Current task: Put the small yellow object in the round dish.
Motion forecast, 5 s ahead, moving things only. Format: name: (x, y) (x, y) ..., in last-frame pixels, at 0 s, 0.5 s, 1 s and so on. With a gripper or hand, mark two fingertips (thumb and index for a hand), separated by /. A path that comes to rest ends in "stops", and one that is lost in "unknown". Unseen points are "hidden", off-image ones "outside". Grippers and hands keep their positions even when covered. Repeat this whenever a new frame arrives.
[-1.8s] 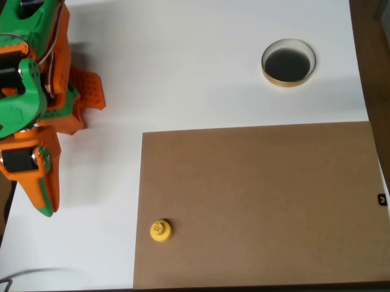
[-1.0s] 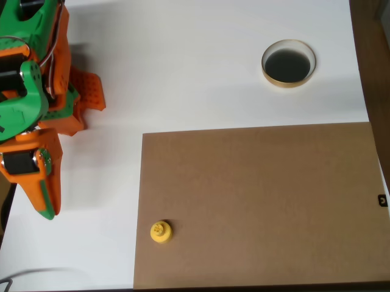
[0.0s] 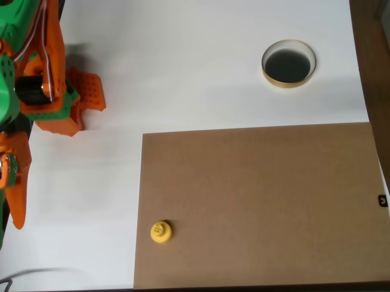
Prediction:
small yellow peg: (161, 232) (161, 232) (161, 232) (161, 232) (161, 232) hidden hidden hidden hidden (219, 203) (248, 150)
gripper: (18, 233)/(2, 249) (51, 240)/(41, 269) (86, 242)/(89, 278) (112, 242)/(128, 280) (143, 225)/(166, 256) (150, 219)/(171, 247) (157, 225)/(172, 245) (159, 226)/(166, 236) (166, 229)/(175, 238) (203, 211)/(215, 216) (243, 153)/(256, 153)

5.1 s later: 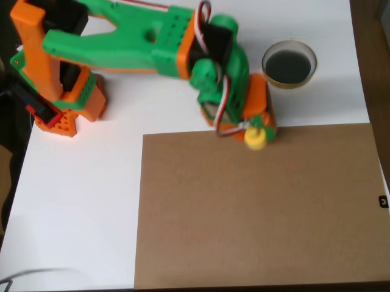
small yellow peg: (255, 137) (279, 99) (294, 68) (285, 64) (288, 58) (292, 61) stops
gripper: (248, 140)/(261, 138) (272, 102)/(284, 98) (286, 73)/(298, 68) (277, 70)/(288, 66) (280, 63)/(292, 59) (281, 63)/(309, 53) (281, 77)/(314, 65) (269, 83)/(304, 70) (229, 107)/(263, 97) (195, 153)/(228, 155) (158, 186)/(184, 200)

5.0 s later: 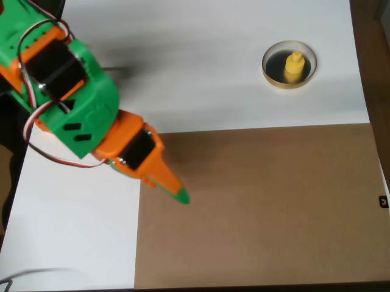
small yellow peg: (295, 63) (295, 63) (295, 63) (295, 63) (295, 63) (295, 63) (295, 63) (295, 63) (295, 63) (295, 63) (288, 58)
human hand: outside outside outside outside outside outside outside outside outside (271, 30)/(292, 48) (253, 30)/(271, 60)
gripper: (158, 186)/(184, 200) (115, 206)/(126, 231) (81, 215)/(78, 242) (70, 221)/(61, 246) (53, 222)/(44, 233) (51, 219)/(49, 221) (52, 219)/(51, 220) (44, 223)/(44, 223) stops

